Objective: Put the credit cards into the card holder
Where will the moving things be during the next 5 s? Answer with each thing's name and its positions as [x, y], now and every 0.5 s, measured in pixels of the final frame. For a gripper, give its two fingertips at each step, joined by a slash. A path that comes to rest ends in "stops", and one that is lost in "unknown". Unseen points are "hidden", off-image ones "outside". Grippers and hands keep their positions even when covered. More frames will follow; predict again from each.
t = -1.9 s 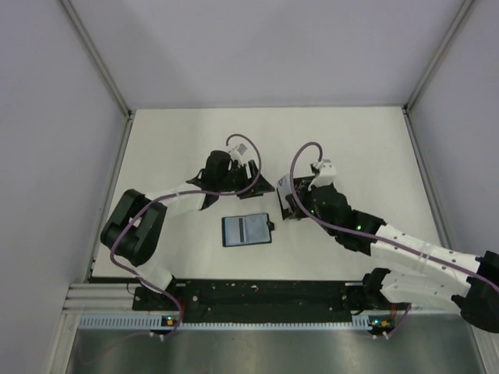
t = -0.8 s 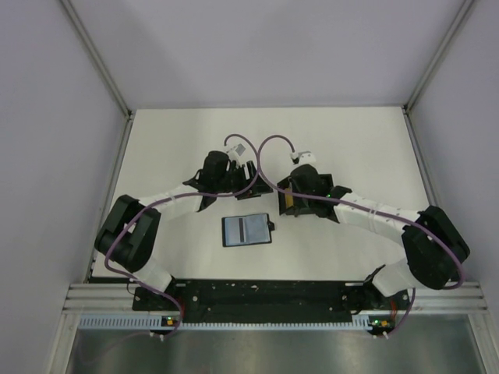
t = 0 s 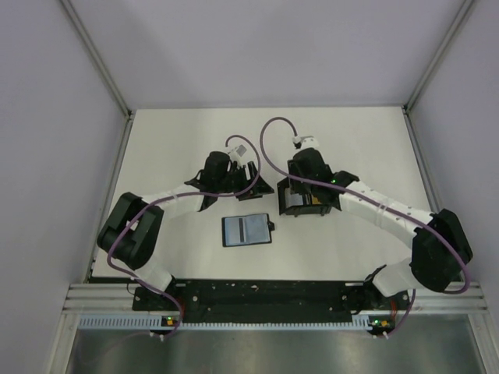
gold card with black stripe: [307, 197] hidden hidden [304, 177] [285, 188] [268, 198] [264, 197] [258, 208] [242, 224] [235, 229] [240, 229]
robot's left gripper: [263, 195]/[273, 190] [263, 196]/[273, 191] [262, 198]/[272, 194] [257, 195]/[268, 192] [252, 198]/[258, 195] [258, 201]/[261, 198] [263, 198]/[263, 197] [261, 204]/[261, 204] [241, 229]/[241, 229] stops
robot's right gripper: [292, 183]/[302, 182] [300, 197]/[311, 196] [308, 191]/[308, 190] [306, 170]/[306, 170] [286, 191]/[286, 191] [273, 194]/[273, 194] [269, 193]/[269, 193] [272, 198]/[277, 201] [263, 223]/[270, 224] [257, 225]/[264, 226] [260, 230]/[267, 230]

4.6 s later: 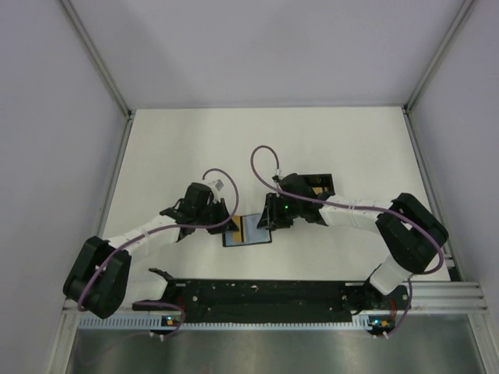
gold card with black stripe: [235, 229] [241, 228] [242, 228] [242, 228] [243, 228] [244, 228] [245, 228] [246, 229] stops

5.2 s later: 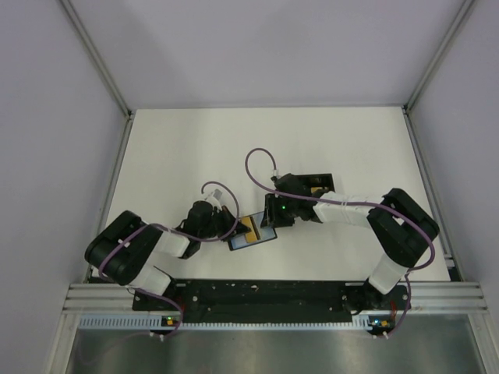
gold card with black stripe: [249, 229] [252, 229] [252, 229] [253, 229] [254, 228] [256, 228] [259, 227] stops
robot's left gripper: [250, 230]/[250, 230] [253, 229]/[254, 229] [250, 230]/[256, 227] [247, 229]/[255, 226] [245, 229]/[255, 225] [248, 229]/[258, 226] stops

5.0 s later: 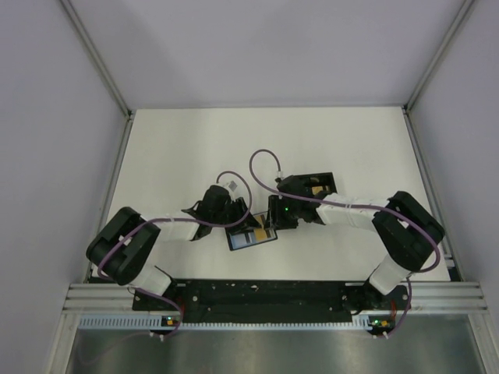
robot's left gripper: [253, 229]/[261, 226] [254, 229]/[261, 226] [256, 227]/[263, 223] [257, 226]/[263, 223] [242, 222]/[256, 220] [215, 234]/[234, 230] [244, 222]/[259, 217] [255, 227]/[268, 221] [257, 227]/[269, 220] stops

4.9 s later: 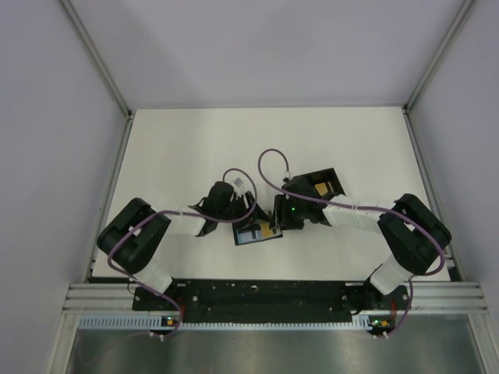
robot's left gripper: [262, 227]/[272, 220] [246, 220]/[263, 216] [218, 233]/[239, 226] [219, 240]/[239, 233] [233, 239]/[245, 234] [235, 239]/[246, 234] [235, 239]/[246, 234] [234, 239]/[246, 234] [230, 237]/[244, 232] [239, 236]/[249, 232] [237, 239]/[246, 235]
robot's right gripper: [269, 227]/[280, 228] [270, 222]/[282, 221] [275, 220]/[287, 218] [287, 211]/[300, 210] [275, 218]/[287, 217] [275, 218]/[288, 216] [288, 215]/[289, 215] [293, 218]/[294, 218] [294, 219]/[294, 219] [289, 227]/[289, 227] [289, 228]/[290, 228]

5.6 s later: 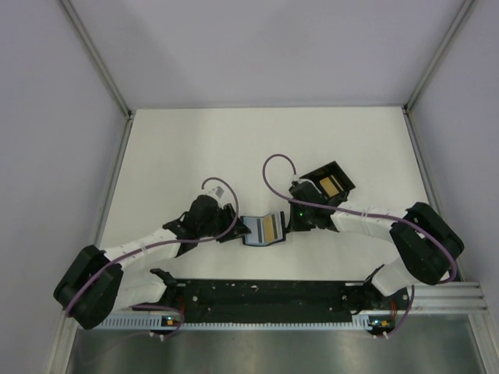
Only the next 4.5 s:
black folding card holder: [264, 230] [266, 230] [269, 230] [276, 231] stops
robot's left gripper: [242, 234]/[250, 231] [251, 229]/[258, 226] [266, 226]/[272, 224] [270, 232]/[276, 230] [272, 233]/[278, 231] [272, 233]/[278, 231] [267, 230]/[275, 228] [252, 207]/[274, 206] [251, 168]/[275, 166] [251, 212]/[271, 213]
robot's right gripper: [289, 228]/[290, 228] [289, 228]/[290, 228] [289, 228]/[290, 228] [291, 223]/[292, 223] [286, 227]/[287, 227] [278, 229]/[285, 228] [276, 212]/[284, 211] [291, 212]/[307, 213] [297, 191]/[320, 192] [292, 221]/[305, 222]

